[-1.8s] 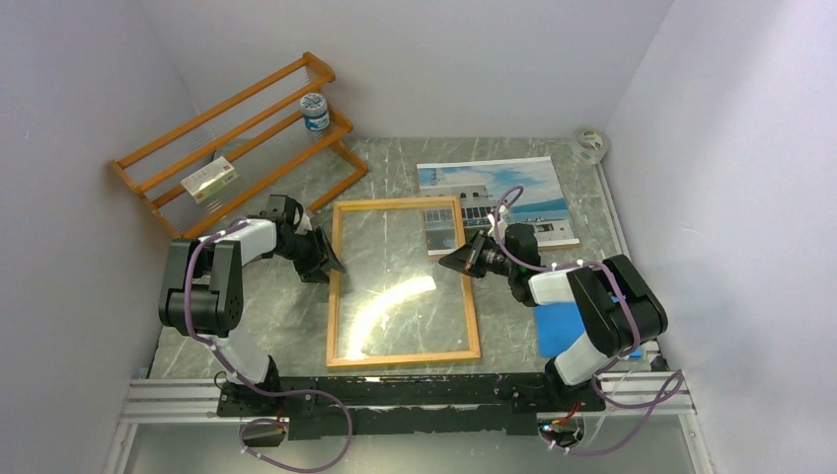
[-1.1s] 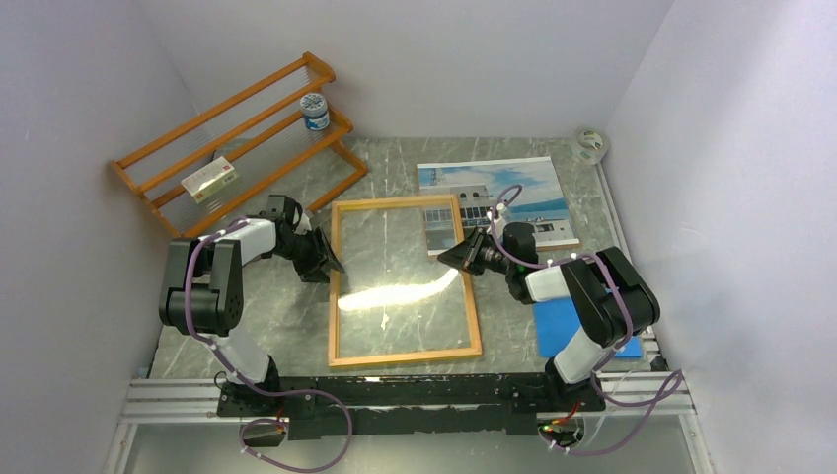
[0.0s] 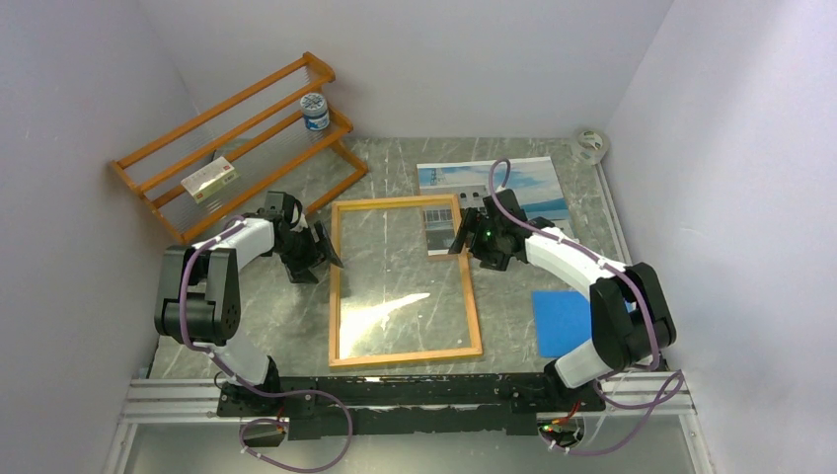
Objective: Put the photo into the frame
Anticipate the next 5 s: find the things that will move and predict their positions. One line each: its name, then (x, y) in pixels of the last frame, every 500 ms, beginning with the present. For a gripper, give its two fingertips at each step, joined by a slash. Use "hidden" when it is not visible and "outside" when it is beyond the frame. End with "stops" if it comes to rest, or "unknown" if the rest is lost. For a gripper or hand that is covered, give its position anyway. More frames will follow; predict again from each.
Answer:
robot's left gripper: (318, 280)/(341, 265) (320, 279)/(340, 266) (321, 278)/(341, 266) (326, 281)/(344, 267) (327, 280)/(345, 266) (326, 280)/(345, 267) (318, 278)/(337, 265) (327, 291)/(343, 278) (330, 292)/(345, 278) (327, 293)/(347, 277) (324, 309)/(343, 294)
robot's right gripper: (452, 251)/(481, 263) (467, 270)/(477, 273) (468, 273)/(477, 275) (460, 273)/(478, 275) (442, 283)/(468, 284) (450, 272)/(471, 276) (452, 280)/(466, 284) (449, 290)/(463, 294) (442, 291)/(454, 296) (457, 286)/(473, 292) (473, 325)/(487, 328)

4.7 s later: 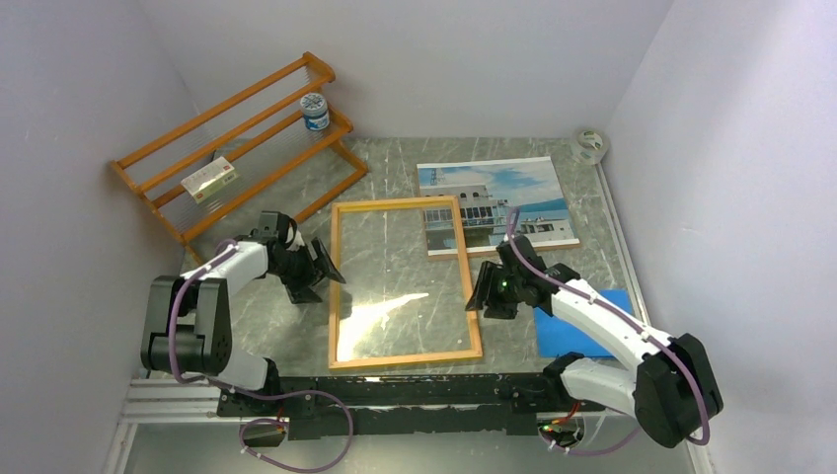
robot's left gripper: (321, 299)/(344, 281) (328, 312)/(344, 297) (328, 312)/(345, 297) (322, 302)/(343, 284) (326, 282)/(345, 266) (327, 278)/(344, 264) stops
robot's right gripper: (468, 307)/(485, 313) (470, 332)/(484, 335) (467, 331)/(483, 333) (463, 274)/(484, 279) (458, 230)/(472, 233) (454, 229)/(465, 230) (446, 234)/(464, 237) (456, 231)/(467, 233) (451, 241)/(461, 243) (449, 239)/(458, 243) (440, 229)/(447, 233)

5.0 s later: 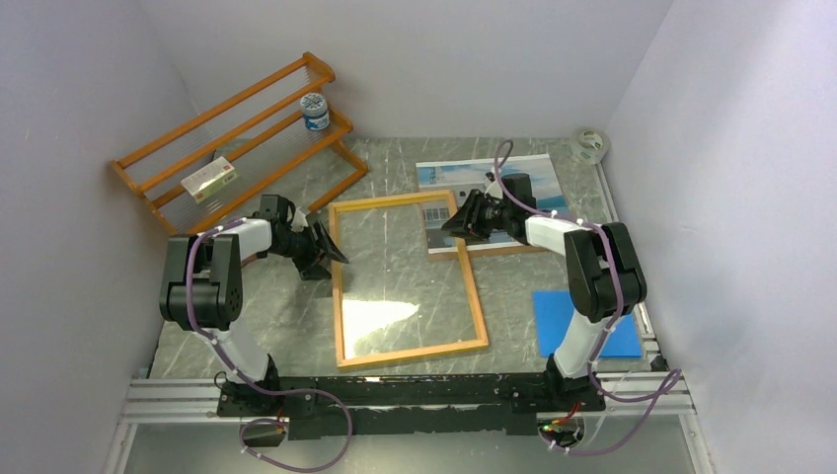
wooden picture frame: (403, 276) (407, 276) (408, 276) (408, 276) (408, 276) (403, 271) (399, 262) (406, 258) (410, 259) (406, 257) (401, 257)
clear plastic sheet: (403, 276) (407, 276) (408, 276) (408, 276) (408, 276) (403, 271) (399, 262) (406, 258) (410, 259) (406, 257) (401, 257)
robot's left gripper: (332, 276)/(347, 261) (336, 276)/(352, 261) (330, 271)/(343, 262) (337, 269)/(344, 264) (338, 269)/(344, 263) (336, 267)/(341, 262) (336, 265)/(342, 260) (351, 266)/(354, 263) (351, 267)/(354, 264) (349, 266)/(354, 262) (342, 267)/(356, 254)
robot's right gripper: (442, 228)/(449, 233) (445, 237)/(455, 243) (464, 243)/(478, 249) (460, 249)/(472, 255) (451, 243)/(469, 254) (451, 242)/(466, 253) (453, 223)/(463, 229) (435, 230)/(444, 233) (437, 233)/(444, 238) (431, 233)/(435, 241) (425, 233)/(427, 240)

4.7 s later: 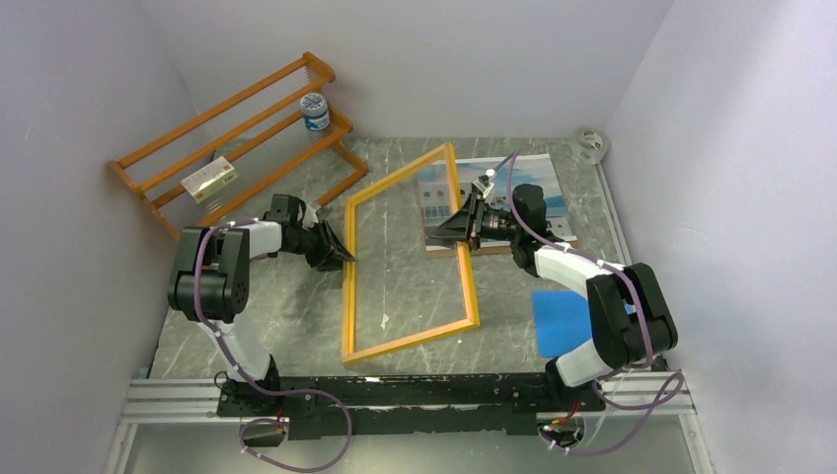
wooden picture frame: (404, 257) (399, 257) (397, 255) (396, 254) (395, 254) (389, 251) (387, 253) (390, 255) (392, 252) stops
clear plastic sheet: (404, 257) (399, 257) (397, 255) (396, 254) (394, 253) (389, 251) (386, 253) (388, 253) (390, 249) (390, 245) (385, 242)
robot's left gripper: (348, 266)/(355, 259) (342, 267)/(358, 252) (342, 266)/(359, 249) (341, 265)/(360, 247) (339, 266)/(358, 248) (333, 264)/(354, 246) (326, 262)/(349, 245) (322, 272)/(346, 254) (309, 247)/(336, 230) (357, 208)/(380, 200) (385, 202)/(411, 195)
robot's right gripper: (428, 235)/(430, 240) (424, 228)/(425, 241) (413, 228)/(418, 236) (412, 224)/(413, 234) (409, 226)/(414, 240) (409, 218)/(413, 230) (409, 217)/(413, 229) (408, 215)/(416, 231) (408, 204)/(415, 222) (408, 189)/(412, 214) (406, 176)/(405, 206)

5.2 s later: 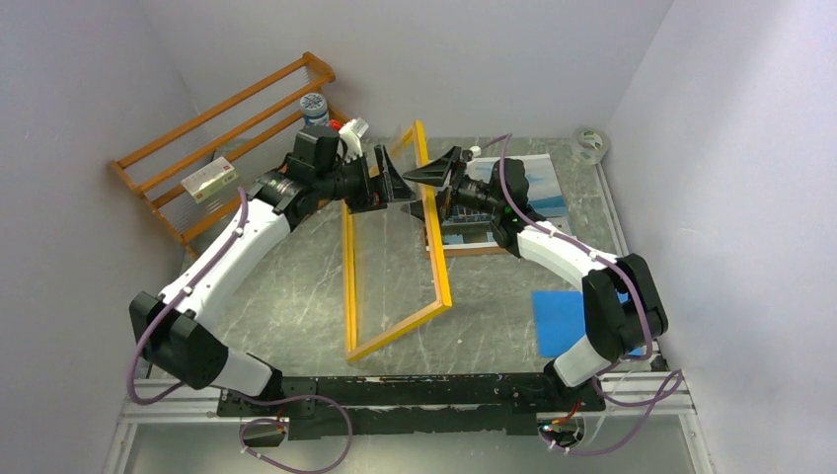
wooden picture frame: (390, 245) (387, 246) (387, 247) (402, 252) (412, 259) (414, 268) stops
clear plastic sheet: (383, 241) (378, 242) (363, 240) (344, 235) (328, 231) (326, 229) (331, 229) (364, 236) (377, 244) (381, 248) (381, 250)
robot's left gripper: (387, 205)/(414, 195) (377, 206)/(404, 199) (367, 194)/(370, 193) (342, 188)/(342, 188) (326, 176)/(326, 176) (322, 172)/(322, 172) (327, 169)/(327, 169) (370, 181)/(370, 181) (389, 203)/(389, 203) (395, 211)/(395, 211) (394, 213)/(413, 225)
robot's right gripper: (402, 176)/(401, 206) (398, 180)/(398, 210) (396, 188)/(402, 216) (409, 198)/(420, 222) (437, 227)/(451, 245) (452, 245)/(477, 261) (464, 217)/(489, 237) (429, 185)/(442, 213) (425, 152)/(436, 183) (414, 169)/(427, 192) (414, 188)/(415, 190)

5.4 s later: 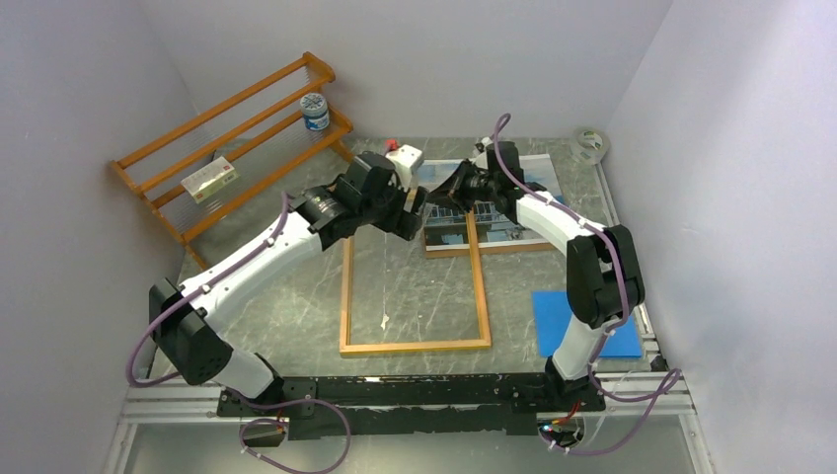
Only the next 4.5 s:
clear plastic sheet: (382, 251) (383, 256) (383, 262) (368, 266) (361, 268) (371, 267) (388, 267) (404, 267) (414, 266) (417, 267)
robot's left gripper: (388, 208)/(419, 223) (316, 255)/(350, 253) (321, 280)/(352, 272) (329, 281)/(356, 268) (336, 279)/(361, 264) (323, 270)/(353, 255) (328, 268)/(356, 253) (341, 262)/(365, 249) stops
robot's right gripper: (426, 199)/(426, 199) (433, 216)/(433, 216) (429, 223)/(435, 230) (418, 239)/(426, 249) (413, 258)/(414, 259) (422, 255)/(422, 256) (444, 259)/(444, 259) (450, 256)/(450, 256) stops

